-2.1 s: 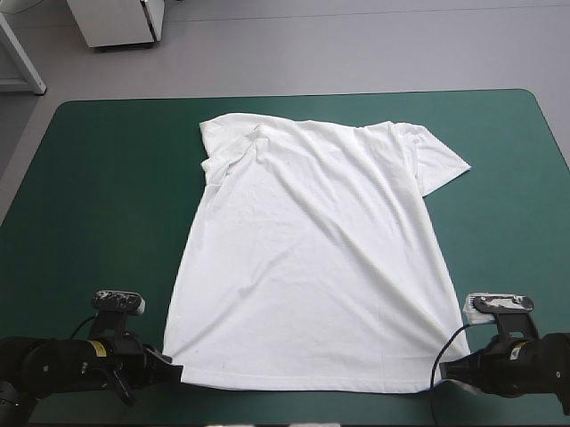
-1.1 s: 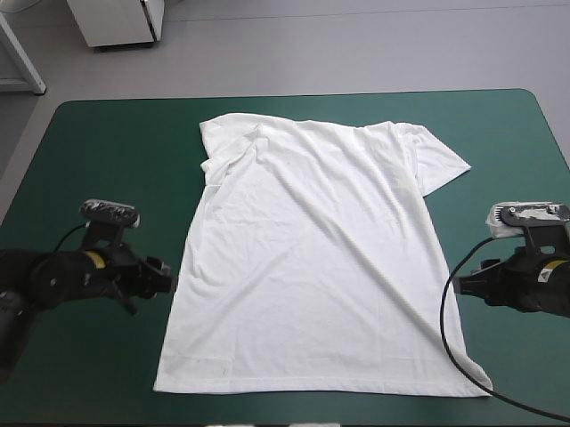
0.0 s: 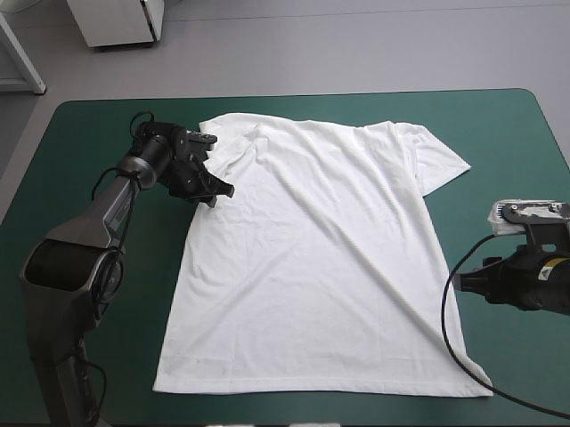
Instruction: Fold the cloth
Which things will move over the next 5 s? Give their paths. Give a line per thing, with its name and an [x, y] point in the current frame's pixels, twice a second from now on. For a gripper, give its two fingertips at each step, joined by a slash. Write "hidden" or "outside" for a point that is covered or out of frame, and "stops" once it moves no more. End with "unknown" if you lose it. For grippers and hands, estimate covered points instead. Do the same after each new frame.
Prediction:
white T-shirt: [317, 261] [317, 261] [317, 261] [317, 261] [317, 261] [317, 261] [319, 228] [323, 175] [327, 123] [328, 118] [328, 114]
left gripper: [207, 181]/[212, 206] [208, 185]/[209, 211] [208, 205]/[208, 211] [208, 206]/[208, 211] [208, 206]/[208, 211] [208, 206]/[209, 211] [200, 166]/[200, 171] [185, 102]/[186, 107] [171, 38]/[171, 43] [186, 54]/[186, 58] [201, 69]/[201, 73]
right gripper: [484, 261]/[490, 301] [486, 261]/[492, 301] [457, 229]/[461, 260] [425, 183]/[425, 210] [413, 191]/[412, 217] [413, 207]/[413, 220] [430, 177]/[430, 183] [451, 118]/[451, 123] [472, 59]/[472, 64] [460, 68]/[460, 73] [447, 77]/[447, 81]

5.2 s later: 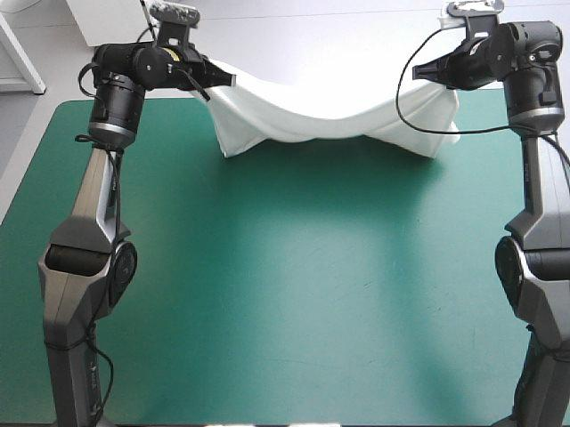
white T-shirt: [329, 112] [328, 156] [327, 190] [333, 224] [342, 252] stops
left gripper: [207, 75]/[207, 79] [215, 142]/[215, 147] [205, 212]/[205, 217] [202, 268]/[202, 273] [207, 309]/[206, 313] [221, 244]/[210, 272] [218, 229]/[205, 259] [211, 243]/[200, 271] [208, 279]/[202, 305] [209, 299]/[206, 320] [212, 308]/[210, 318]
right gripper: [443, 80]/[443, 85] [435, 144]/[435, 149] [442, 227]/[442, 232] [450, 286]/[450, 291] [457, 326]/[457, 332] [464, 274]/[465, 305] [479, 254]/[486, 285] [483, 252]/[489, 284] [483, 252]/[489, 285] [483, 252]/[489, 285] [474, 273]/[478, 305]

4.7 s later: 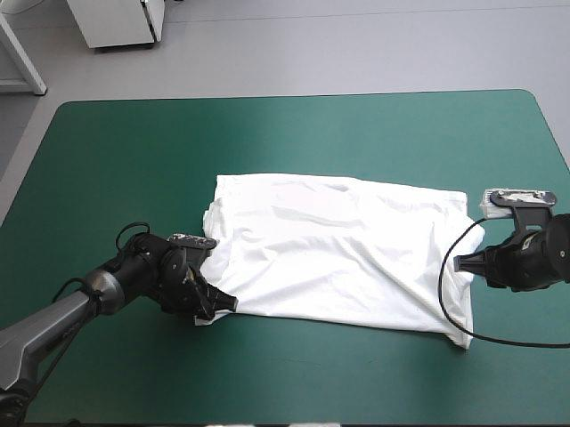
white T-shirt: [340, 253] [340, 253] [340, 253] [340, 253] [341, 253] [340, 248] [341, 227] [344, 210] [345, 206] stops
left gripper: [209, 302]/[208, 319] [213, 311]/[211, 317] [214, 312]/[212, 317] [214, 312]/[212, 317] [214, 312]/[212, 317] [217, 295]/[215, 300] [221, 239]/[219, 244] [235, 189]/[234, 193] [244, 177]/[242, 181] [246, 173]/[245, 179] [245, 157]/[244, 170]
right gripper: [483, 252]/[489, 285] [469, 285]/[471, 318] [459, 307]/[458, 339] [456, 314]/[455, 340] [459, 328]/[459, 338] [464, 308]/[465, 314] [468, 253]/[469, 257] [457, 198]/[458, 202] [442, 185]/[443, 189] [437, 181]/[438, 188] [437, 169]/[436, 183]

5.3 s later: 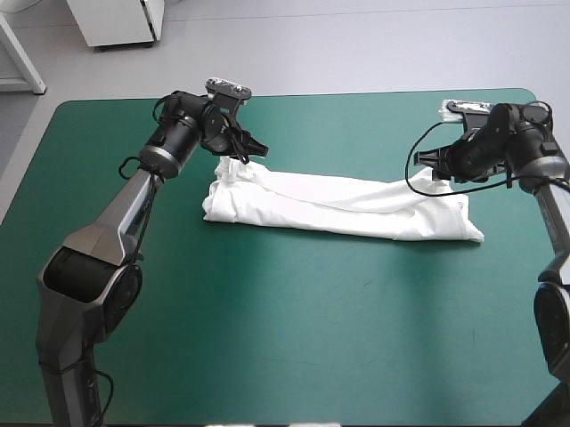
white T-shirt: [344, 204] [344, 204] [344, 204] [344, 204] [344, 204] [344, 204] [343, 203] [340, 202] [335, 199] [326, 193] [318, 187]
left gripper: [244, 146]/[244, 164] [286, 161]/[274, 181] [321, 187]/[308, 207] [338, 205]/[325, 223] stops
right gripper: [437, 160]/[435, 180] [447, 153]/[447, 176] [450, 155]/[449, 179] [451, 156]/[450, 180] [455, 176]/[450, 201] [459, 200]/[449, 226] [455, 205]/[448, 230] [453, 215]/[450, 228] [445, 210]/[444, 217] [429, 188]/[429, 195] [414, 166]/[413, 172]

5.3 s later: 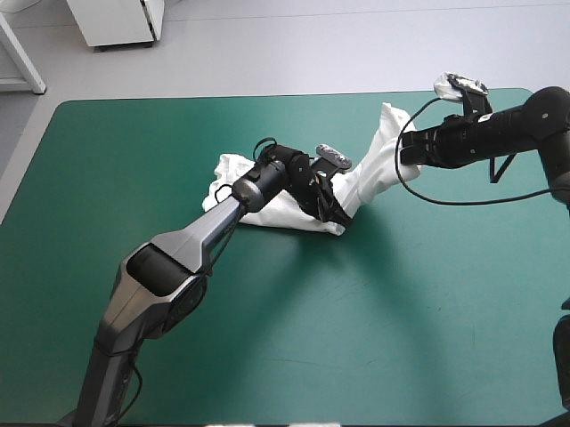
white T-shirt: [313, 184] [312, 183] [299, 184] [285, 189] [278, 193] stops
left gripper: [336, 204]/[322, 222] [295, 186]/[278, 206] [238, 231]/[223, 257] [233, 278]/[217, 307] [239, 290]/[221, 318] stops
right gripper: [405, 154]/[405, 160] [402, 147]/[402, 153] [367, 150]/[367, 156] [310, 169]/[310, 175] [267, 181]/[267, 186] [250, 183]/[251, 190] [254, 174]/[256, 186] [262, 167]/[265, 183] [311, 171]/[310, 191] [335, 179]/[331, 200] [328, 189]/[324, 209]

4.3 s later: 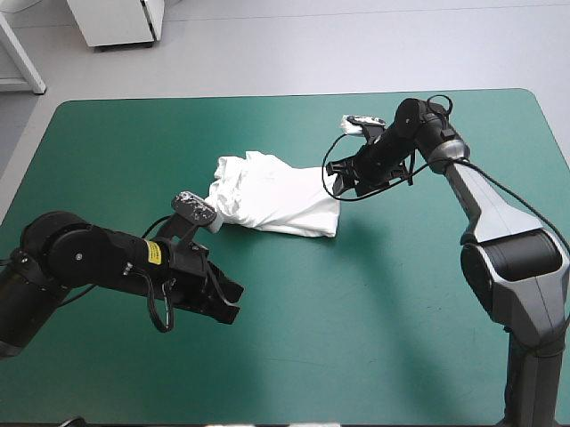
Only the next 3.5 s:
white T-shirt: [274, 196] [274, 196] [275, 196] [300, 194] [358, 184] [430, 179] [491, 184] [516, 189]
right gripper: [339, 173]/[336, 195] [329, 186]/[324, 208] [329, 194]/[326, 210] [354, 199]/[353, 207] [412, 193]/[411, 198] [486, 190]/[485, 196] [554, 202]/[553, 207] outside

